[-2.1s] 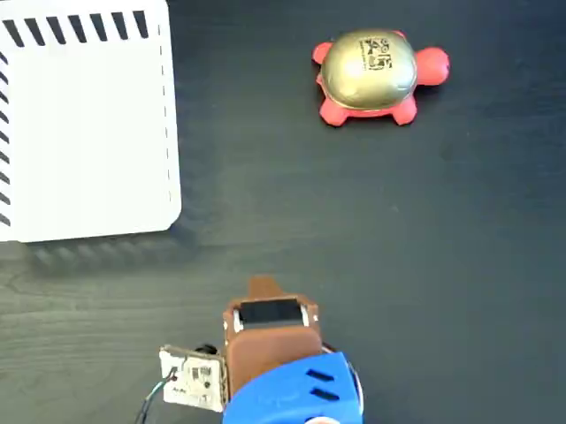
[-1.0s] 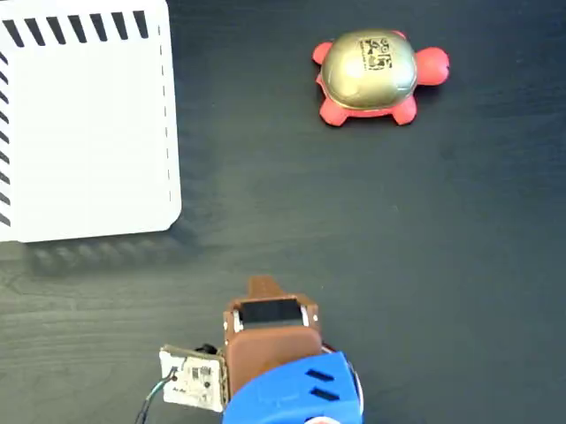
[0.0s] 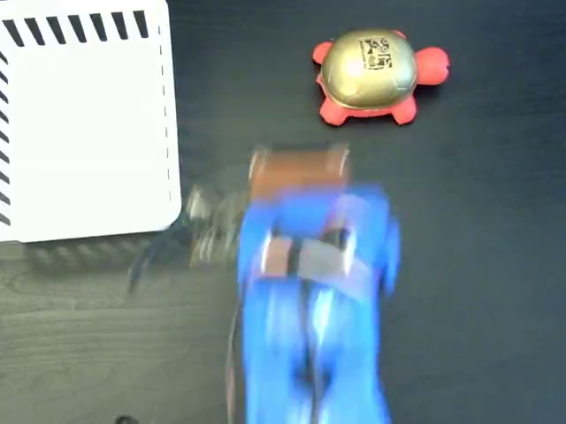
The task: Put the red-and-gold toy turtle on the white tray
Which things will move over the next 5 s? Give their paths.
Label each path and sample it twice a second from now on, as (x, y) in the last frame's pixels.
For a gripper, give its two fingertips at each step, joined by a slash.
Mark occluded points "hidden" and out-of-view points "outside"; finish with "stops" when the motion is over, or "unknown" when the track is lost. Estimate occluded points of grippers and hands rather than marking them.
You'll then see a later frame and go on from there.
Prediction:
red-and-gold toy turtle: (377, 76) (377, 76) (377, 76) (377, 76) (377, 76) (377, 76) (377, 76) (377, 75) (377, 74) (383, 75) (387, 58)
brown robot gripper: (294, 194)/(294, 181) (348, 68)/(349, 51) (374, 76)/(378, 32) (381, 97)/(381, 26) (383, 105)/(378, 23) (385, 108)/(378, 20) (385, 111)/(377, 21) (383, 111)/(377, 27) (382, 108)/(378, 35) (387, 108)/(384, 39) (391, 90)/(390, 25)

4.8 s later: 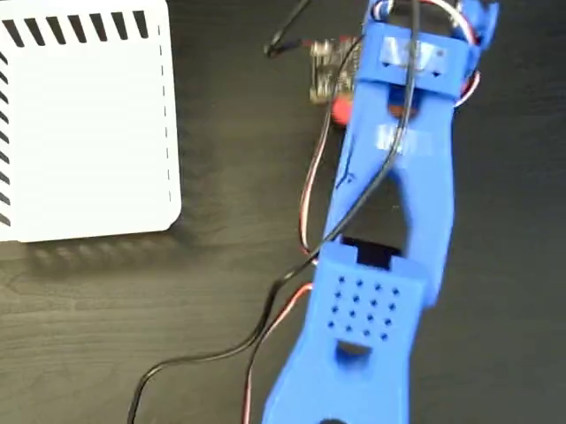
red-and-gold toy turtle: (392, 75) (380, 31) (252, 38) (115, 48) (95, 86) (78, 98) (73, 103) (82, 93) (83, 108) stops
brown robot gripper: (396, 109)/(395, 39) (382, 63)/(383, 3) (258, 73)/(246, 7) (126, 87)/(101, 13) (104, 121)/(76, 53) (88, 131)/(56, 66) (84, 136)/(51, 69) (72, 143)/(33, 34) (72, 143)/(33, 31) (127, 157)/(98, 75) (189, 173)/(173, 125)

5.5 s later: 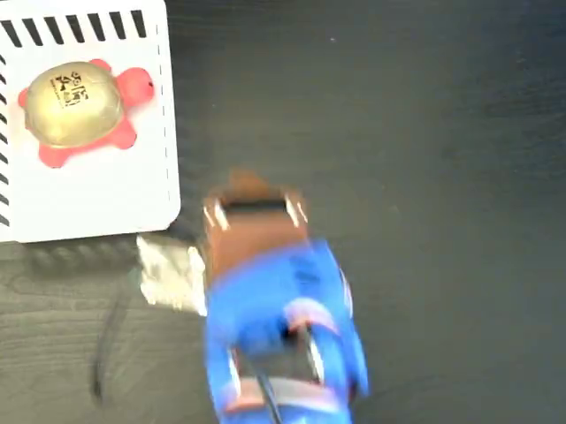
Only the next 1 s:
brown robot gripper: (247, 188)/(243, 172) (257, 235)/(254, 220) (267, 282)/(266, 268)

